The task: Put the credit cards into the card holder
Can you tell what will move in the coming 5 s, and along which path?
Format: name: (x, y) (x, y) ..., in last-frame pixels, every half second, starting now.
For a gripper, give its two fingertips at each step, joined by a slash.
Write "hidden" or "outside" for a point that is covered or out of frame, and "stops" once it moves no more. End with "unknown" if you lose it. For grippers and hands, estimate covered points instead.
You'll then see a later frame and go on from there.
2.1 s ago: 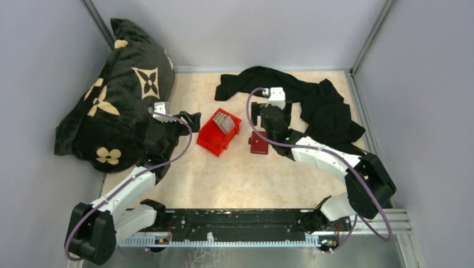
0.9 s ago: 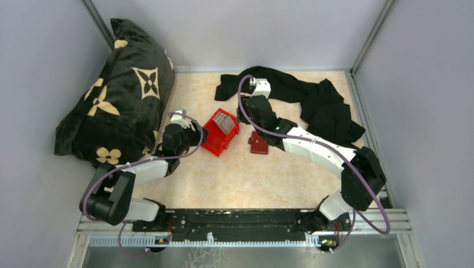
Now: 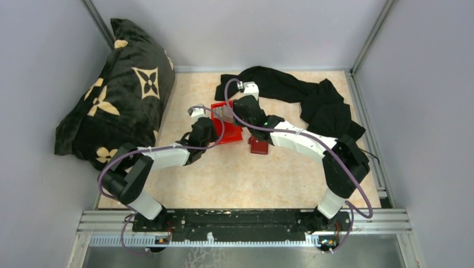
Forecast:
red plastic bin: (227, 123) (221, 125) (217, 128) stops
grey card with black stripe: (225, 115) hidden hidden hidden (211, 123) stops
stack of grey cards: (224, 113) (217, 117) (211, 119) (209, 120) stops
robot's left gripper: (214, 130)/(215, 130) (217, 134)/(219, 134) (199, 139)/(208, 134) (191, 129)/(205, 119) (182, 138)/(195, 128) (181, 140)/(194, 130) (182, 139)/(194, 130) stops
robot's right gripper: (235, 116)/(246, 114) (233, 115)/(243, 113) (223, 116)/(233, 113) (217, 113)/(227, 110) (204, 116)/(213, 112) (202, 120)/(210, 116) (203, 118)/(212, 116) (204, 117)/(208, 116) (204, 117)/(207, 116) (206, 117)/(208, 116) (208, 114)/(210, 113)

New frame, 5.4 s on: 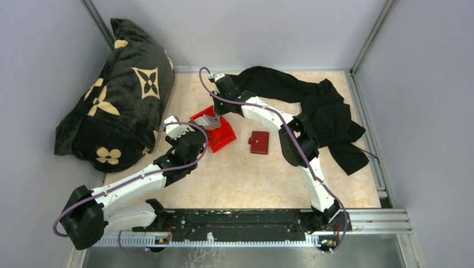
grey card with black stripe: (213, 122) (223, 123) (236, 125) (245, 138) (244, 149) (240, 152) (240, 151) (243, 148) (250, 140) stops
robot's left gripper: (187, 135)/(201, 126) (194, 124)/(208, 116) (204, 124)/(215, 122) (226, 135)/(231, 138) (233, 139)/(235, 144) (236, 142)/(238, 146) (237, 149)/(237, 149) (237, 146)/(237, 146) (246, 139)/(246, 139) (255, 138)/(255, 138) (250, 134)/(250, 134)
robot's right gripper: (215, 112)/(215, 112) (222, 109)/(222, 108) (238, 114)/(238, 114) (249, 132)/(250, 132) (246, 142)/(247, 142) (242, 144)/(243, 144) (242, 142)/(242, 142) (244, 136)/(247, 135) (262, 129)/(268, 129) (272, 127)/(278, 128) (271, 130)/(277, 131)

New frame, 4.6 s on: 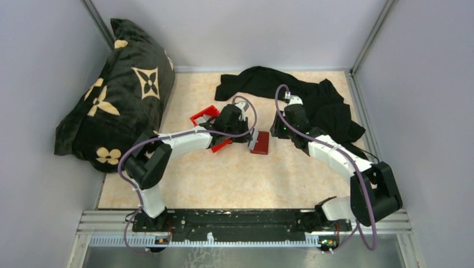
robot's right gripper: (272, 129)/(278, 129) (270, 132)/(276, 132) (269, 134)/(275, 134) (269, 134)/(275, 135) (268, 136)/(273, 136) (270, 138)/(272, 139) stops

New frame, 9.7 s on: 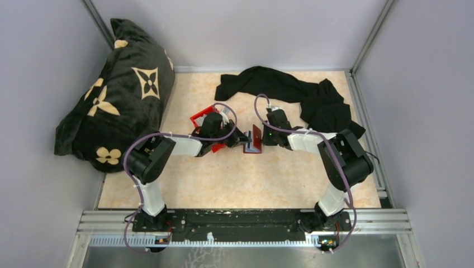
grey card with black stripe: (251, 140) (251, 140) (256, 140) (260, 138) (266, 139) (270, 141) (272, 144) (273, 145) (268, 142) (265, 139) (266, 138)
dark red card holder: (253, 141) (250, 141) (255, 141) (260, 141) (264, 141) (268, 142) (271, 144) (273, 144) (271, 143) stops
robot's left gripper: (251, 140)/(251, 140) (251, 141)/(251, 141) (256, 142)/(256, 142) (260, 139)/(260, 139) (266, 139)/(266, 139) (269, 141)/(269, 141) (272, 146)/(272, 146) (271, 146)/(271, 146) (268, 143)/(268, 143) (262, 137)/(262, 137) (264, 138)/(264, 138)
robot's right gripper: (262, 141)/(264, 141) (258, 141)/(259, 141) (265, 141)/(267, 141) (272, 142)/(274, 143) (280, 144)/(282, 144) (289, 140)/(291, 141) (291, 135)/(293, 136) (286, 141)/(288, 141) stops

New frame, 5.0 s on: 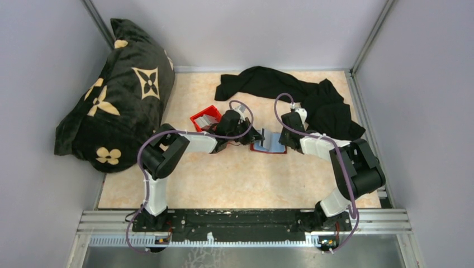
grey card with black stripe: (266, 138) (266, 139) (267, 141) (267, 140) (269, 140) (270, 142) (270, 143) (270, 143) (270, 143) (273, 143) (274, 143)
robot's left gripper: (264, 138)/(264, 138) (264, 141)/(264, 141) (265, 141)/(265, 141) (266, 140)/(266, 140) (267, 140)/(267, 140) (269, 146)/(273, 144) (263, 145)/(270, 144) (262, 145)/(265, 145) (261, 144)/(261, 144) (267, 142)/(267, 142) (267, 143)/(267, 143)

